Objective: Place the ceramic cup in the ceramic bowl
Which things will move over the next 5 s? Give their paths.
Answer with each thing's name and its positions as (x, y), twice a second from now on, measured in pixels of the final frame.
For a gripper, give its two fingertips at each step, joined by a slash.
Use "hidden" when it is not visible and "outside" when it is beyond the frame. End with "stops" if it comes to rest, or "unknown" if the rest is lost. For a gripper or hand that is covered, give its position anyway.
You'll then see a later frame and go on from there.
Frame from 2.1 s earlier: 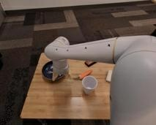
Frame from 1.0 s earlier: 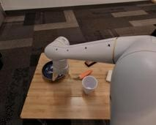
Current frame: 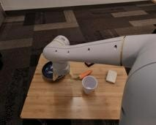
translucent white cup: (89, 85) (89, 85) (89, 85) (89, 85) (89, 85) (89, 85) (89, 85) (89, 85) (89, 85) (88, 83) (86, 81)
robot's right gripper: (57, 81)/(72, 80) (57, 81)/(72, 80) (63, 82)/(78, 82) (66, 79)/(81, 79) (69, 80)/(85, 80) (73, 81)/(88, 83) (73, 82)/(88, 83) (73, 83)/(88, 83) (75, 84)/(88, 84) (81, 84)/(83, 84) (80, 81)/(82, 81)

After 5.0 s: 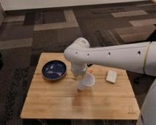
translucent white cup: (86, 81) (84, 72) (83, 67) (83, 66) (80, 64) (76, 62) (69, 60) hidden hidden hidden hidden
robot's right gripper: (80, 81)/(82, 81) (77, 71)/(79, 71) (76, 66)/(77, 66) (76, 66)/(77, 66) (73, 64)/(75, 64) (68, 62)/(69, 62) (61, 60)/(62, 60) (55, 60)/(56, 60) (51, 62)/(52, 61) (48, 66)/(49, 65) (48, 68)/(49, 67)

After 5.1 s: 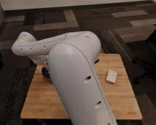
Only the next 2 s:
robot's right gripper: (48, 68)/(49, 67) (48, 68)/(49, 67) (48, 68)/(49, 68) (49, 69)/(50, 68) (47, 72)/(52, 66)

